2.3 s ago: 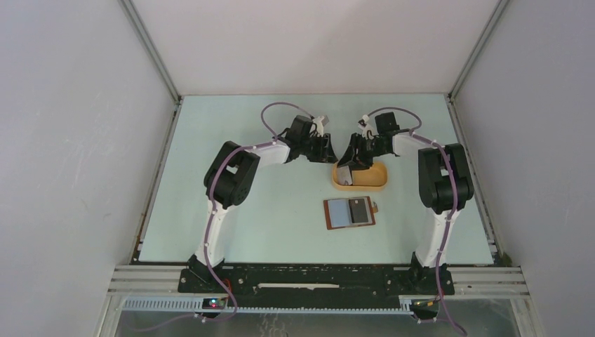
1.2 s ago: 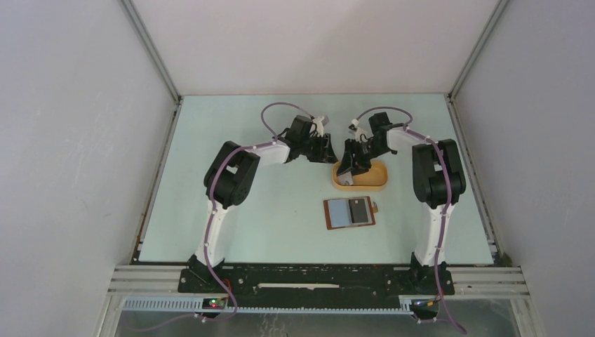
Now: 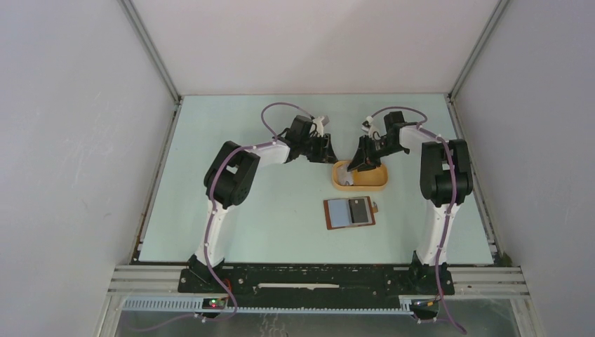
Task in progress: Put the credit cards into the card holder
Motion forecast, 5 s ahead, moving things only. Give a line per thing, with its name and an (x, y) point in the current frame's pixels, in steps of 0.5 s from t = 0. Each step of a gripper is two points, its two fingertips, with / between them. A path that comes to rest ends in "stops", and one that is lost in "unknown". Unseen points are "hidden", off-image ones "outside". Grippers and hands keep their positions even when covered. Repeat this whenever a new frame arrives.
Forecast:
orange credit card: (352, 174) (355, 171) (358, 167) (358, 168) (351, 179) (347, 186) (346, 189) (344, 197) (346, 205) (353, 207) (357, 205)
robot's left gripper: (331, 162)/(338, 163) (330, 161)/(337, 162) (313, 153)/(322, 155) (318, 172)/(327, 179) (336, 187)/(341, 201) (343, 189)/(345, 197) (346, 194)/(346, 194) (342, 204)/(342, 204) (338, 202)/(339, 207) (319, 204)/(326, 209) (322, 218)/(327, 219)
robot's right gripper: (349, 169)/(351, 170) (355, 169)/(355, 169) (363, 161)/(363, 161) (362, 165)/(362, 165) (349, 183)/(349, 183) (346, 185)/(346, 185) (347, 189)/(346, 181) (347, 195)/(346, 187) (345, 194)/(345, 194) (358, 198)/(358, 198) (362, 195)/(362, 195)

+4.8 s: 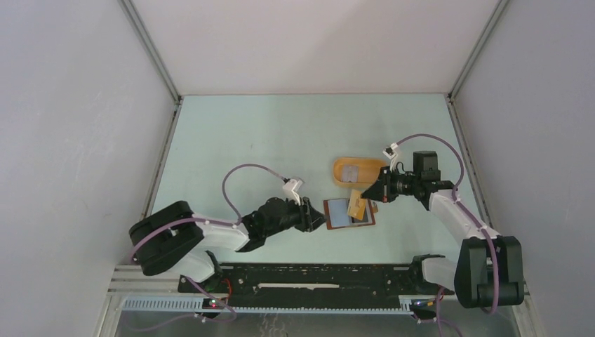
robot's left gripper: (321, 215)/(327, 217) (329, 215)/(334, 216) (327, 217)/(333, 218) (331, 217)/(335, 217) stops

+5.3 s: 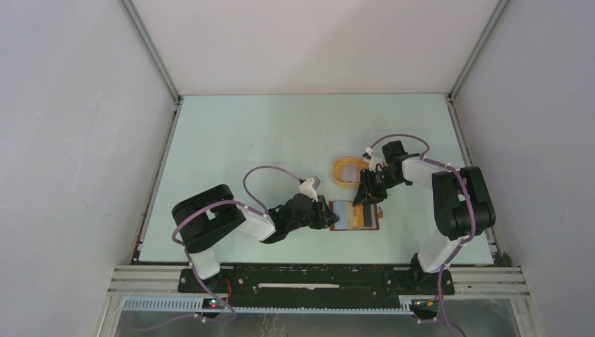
robot's left gripper: (334, 218)/(338, 218) (332, 218)/(339, 219) (342, 220)/(351, 222) (371, 216)/(380, 218) (373, 218)/(383, 221) (367, 217)/(377, 219) (362, 213)/(373, 214) (354, 212)/(365, 214) (347, 209)/(358, 211) (328, 206)/(340, 210) (333, 211)/(342, 213)

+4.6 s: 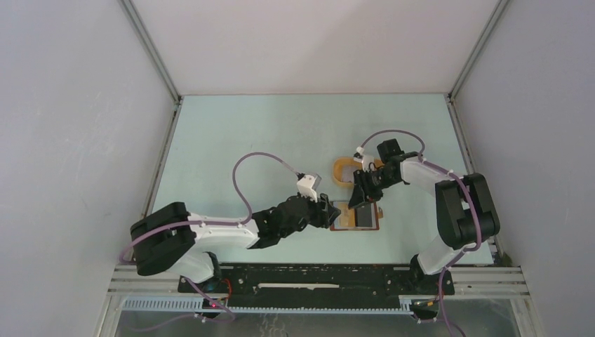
orange credit card: (345, 215) (345, 215) (345, 215) (344, 216) (344, 217) (344, 217) (348, 216) (350, 216) (351, 216) (354, 216) (358, 215)
robot's left gripper: (328, 206)/(339, 210) (333, 212)/(343, 214) (334, 217)/(344, 218) (333, 217)/(342, 218) (332, 214)/(341, 215) (334, 214)/(342, 214) (334, 218)/(342, 218) (334, 217)/(342, 218) (337, 218)/(344, 219) (344, 216)/(351, 216) (362, 211)/(370, 212)
robot's right gripper: (349, 207)/(354, 206) (350, 209)/(355, 209) (347, 210)/(352, 210) (346, 210)/(350, 210) (347, 208)/(352, 208) (349, 211)/(349, 211) (350, 213)/(350, 213) (350, 213)/(350, 213) (349, 213)/(350, 213) (352, 204)/(356, 203) (368, 186)/(372, 184)

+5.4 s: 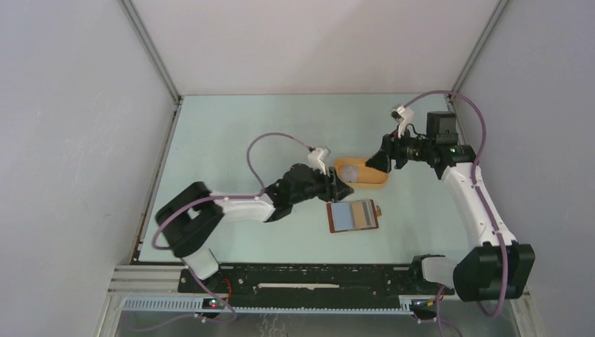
silver credit card with black stripe: (349, 173) (349, 173) (349, 173) (349, 173) (348, 173) (349, 174) (352, 175) (355, 176) (357, 176) (360, 176) (362, 176)
robot's left gripper: (345, 188)/(353, 190) (309, 165)/(327, 168) (322, 174)/(335, 176) (333, 177)/(341, 178) (334, 176)/(340, 177) (332, 174)/(338, 175) (333, 174)/(338, 174) (334, 174)/(339, 175) (334, 175)/(341, 175) (339, 177)/(346, 177) (341, 178)/(349, 179)
robot's right gripper: (366, 163)/(375, 156) (352, 163)/(362, 163) (352, 172)/(363, 176) (346, 170)/(357, 174) (342, 170)/(352, 174) (343, 165)/(351, 170) (338, 164)/(343, 168) (339, 170)/(345, 174) (340, 170)/(349, 174) stops

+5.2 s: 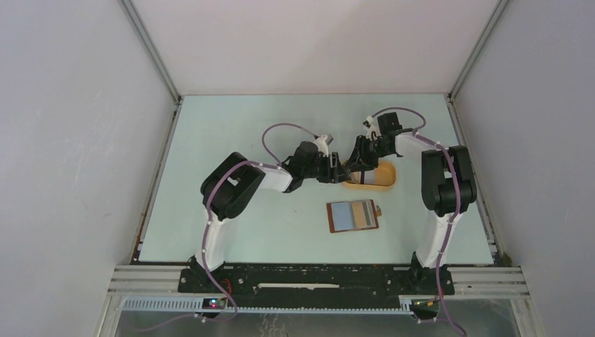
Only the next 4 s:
robot's right gripper: (345, 169)/(350, 171) (349, 169)/(355, 171) (353, 167)/(363, 171) (355, 167)/(364, 172) (359, 168)/(368, 172) (369, 175)/(382, 175) (363, 178)/(378, 178) (345, 170)/(359, 170) (347, 166)/(360, 166)

